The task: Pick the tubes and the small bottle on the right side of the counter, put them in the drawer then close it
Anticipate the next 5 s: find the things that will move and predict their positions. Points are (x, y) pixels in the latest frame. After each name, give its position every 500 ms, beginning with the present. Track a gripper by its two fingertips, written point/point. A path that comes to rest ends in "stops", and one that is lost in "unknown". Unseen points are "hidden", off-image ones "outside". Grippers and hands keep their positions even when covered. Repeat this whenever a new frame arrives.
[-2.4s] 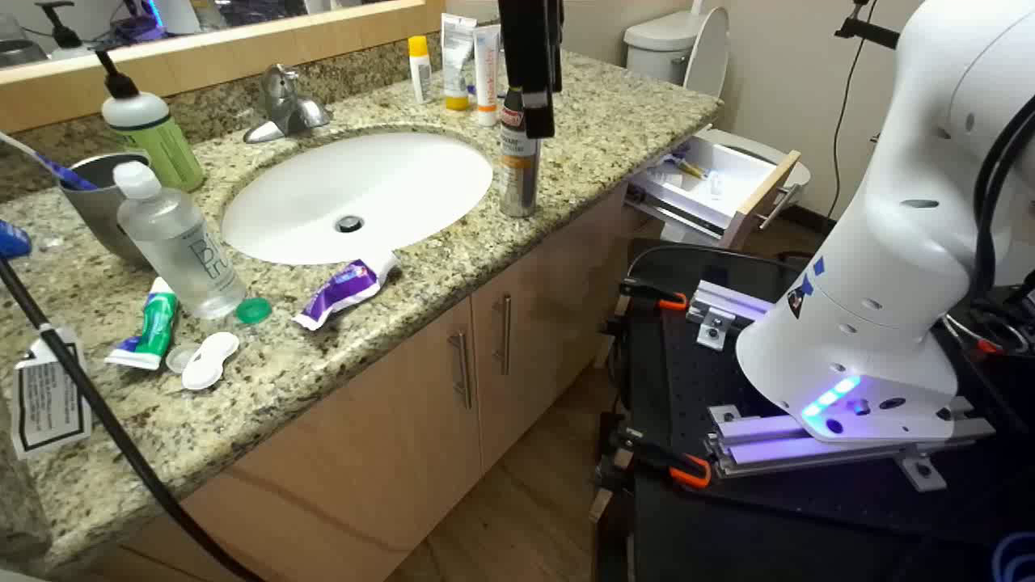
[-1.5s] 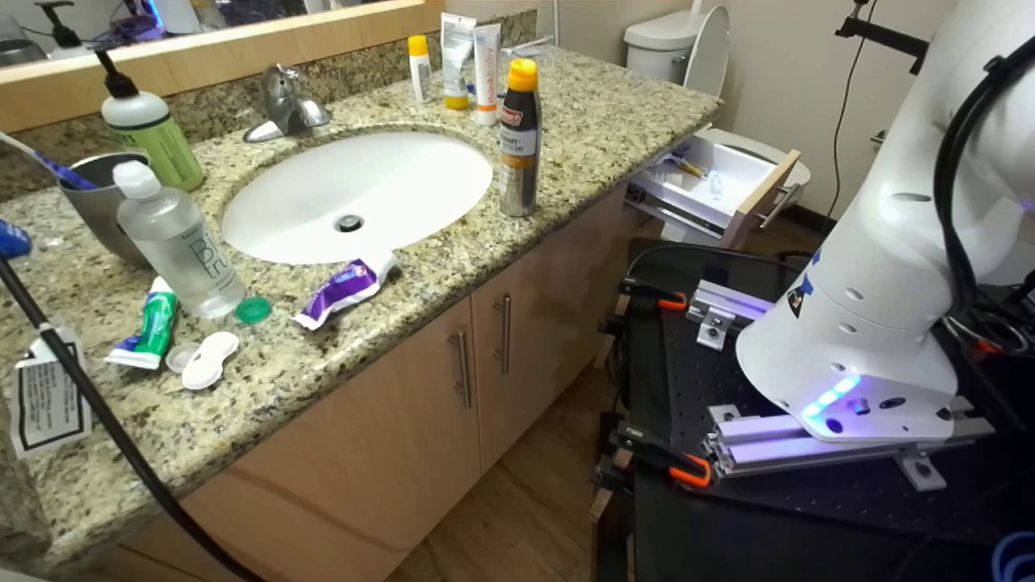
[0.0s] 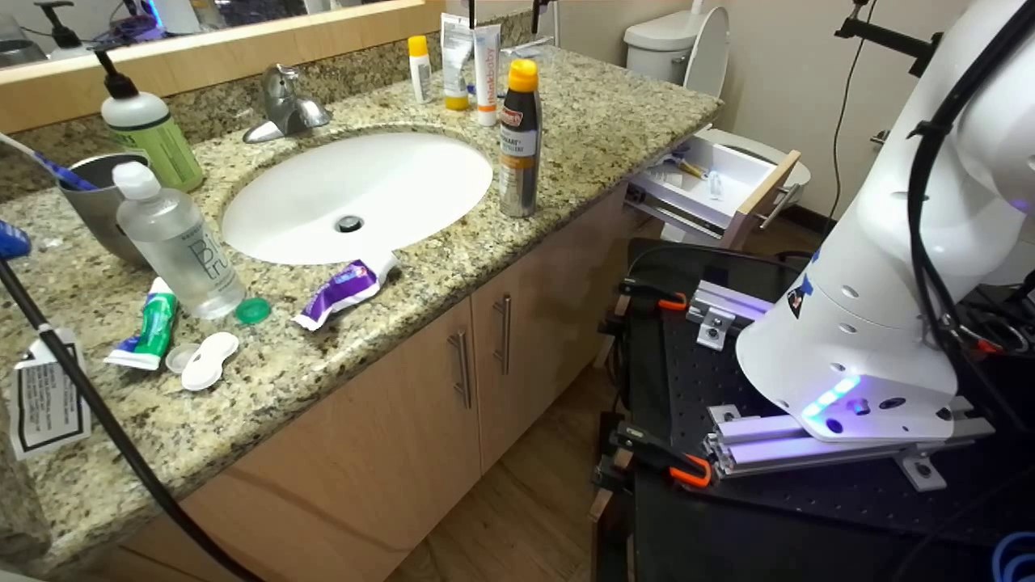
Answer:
white tube with orange band: (487, 74) (487, 74) (487, 74) (487, 74) (487, 74) (488, 75) (501, 74) (561, 37) (619, 38) (676, 74) (733, 110)
gripper: (531, 30)/(475, 27) (541, 30)/(489, 16) (541, 34)/(491, 19) (523, 43)/(475, 27) (524, 56)/(477, 43) (515, 63)/(482, 54) (502, 61)/(494, 59) (542, 26)/(535, 26) outside (752, 16)/(746, 16) (739, 88)/(732, 89)

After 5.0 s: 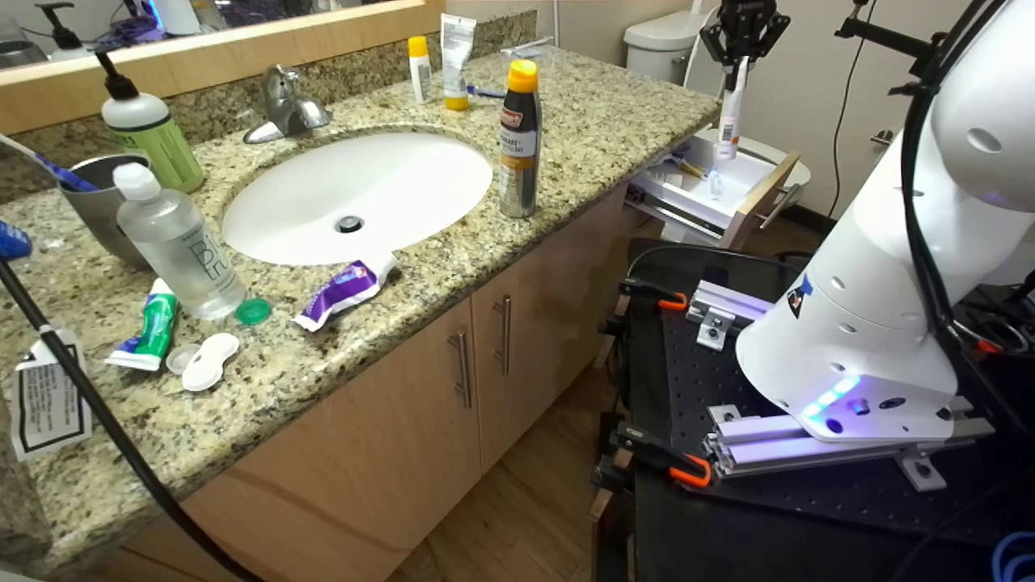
white tube with orange band: (733, 110) (722, 164) (710, 183) (686, 174) (686, 151) (760, 110) (881, 21) (843, 4) (771, 7) (712, 15) (724, 33)
gripper: (739, 88)/(732, 89) (716, 145)/(709, 145) (698, 169)/(691, 168) (674, 169)/(668, 167) (662, 133)/(655, 132) (760, 91)/(751, 91) outside outside outside outside outside

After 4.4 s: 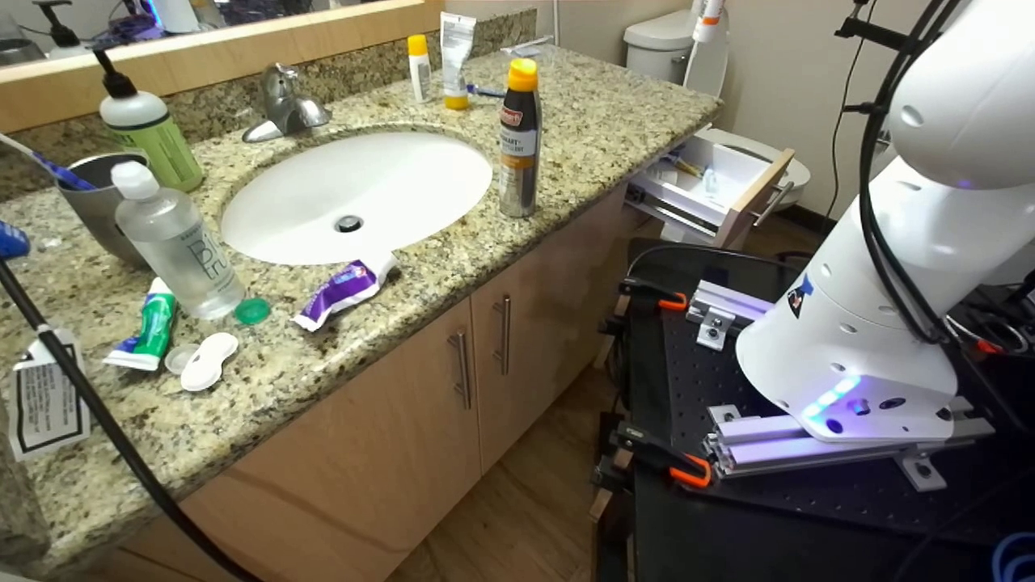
white tube with orange band: (710, 11) (722, 29) (734, 47) (741, 73) (744, 94) (745, 105) (695, 164) (690, 174) stops
gripper: outside outside outside (745, 49)/(737, 50) (747, 75)/(739, 77) (747, 95)/(740, 97) (744, 97)/(714, 102) (718, 73)/(664, 72) outside outside outside

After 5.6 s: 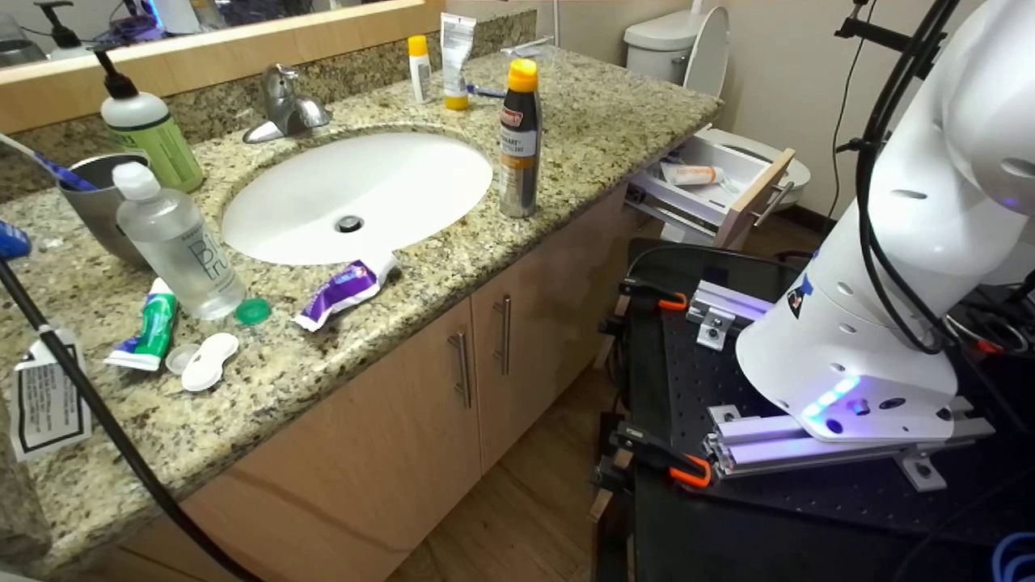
white tube with yellow cap: (456, 61) (456, 61) (456, 61) (456, 61) (479, 57) (573, 29) (666, 18) (729, 32) (749, 55) (727, 81) (708, 105)
gripper: outside (461, 17)/outside (460, 30)/(457, 5) (459, 34)/(458, 22) (471, 32)/(470, 30) outside outside outside (745, 17)/(743, 18) (726, 55)/(724, 56) (709, 80)/(707, 80)

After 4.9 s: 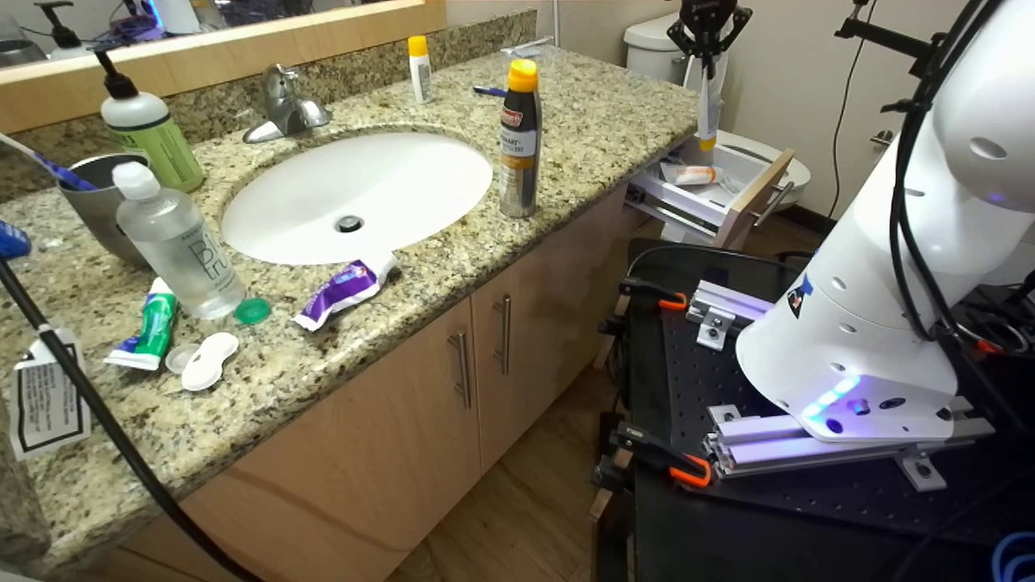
white tube with yellow cap: (708, 103) (715, 108) (729, 108) (733, 117) (716, 191) stops
gripper: (709, 77)/(708, 78) (714, 81)/(712, 81) (731, 78)/(730, 78) (737, 80)/(734, 81) (756, 70)/(723, 81) (703, 10)/(648, 17) outside outside outside (458, 22)/outside (439, 33)/(413, 3)

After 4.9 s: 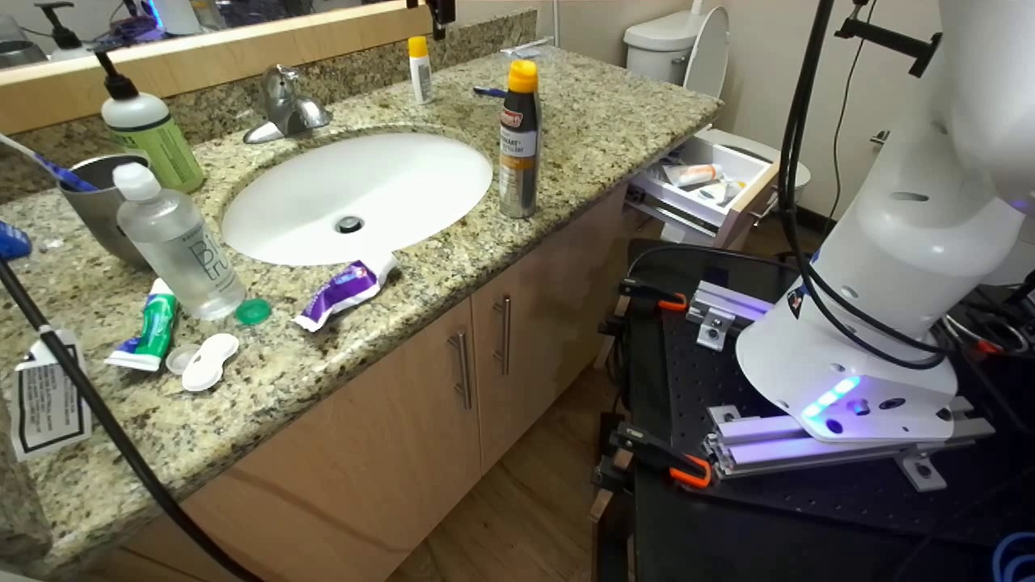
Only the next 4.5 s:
small white bottle with yellow cap: (420, 69) (421, 70) (422, 71) (423, 71) (428, 72) (465, 55) (559, 20) (625, 14) (648, 16) (688, 37)
gripper: (439, 36)/(413, 6) (439, 48)/(413, 20) (442, 59)/(416, 34) (441, 66)/(419, 46) (436, 65)/(428, 58) (457, 55)/(450, 49) outside outside/(628, 0) outside (695, 11)/(681, 18)

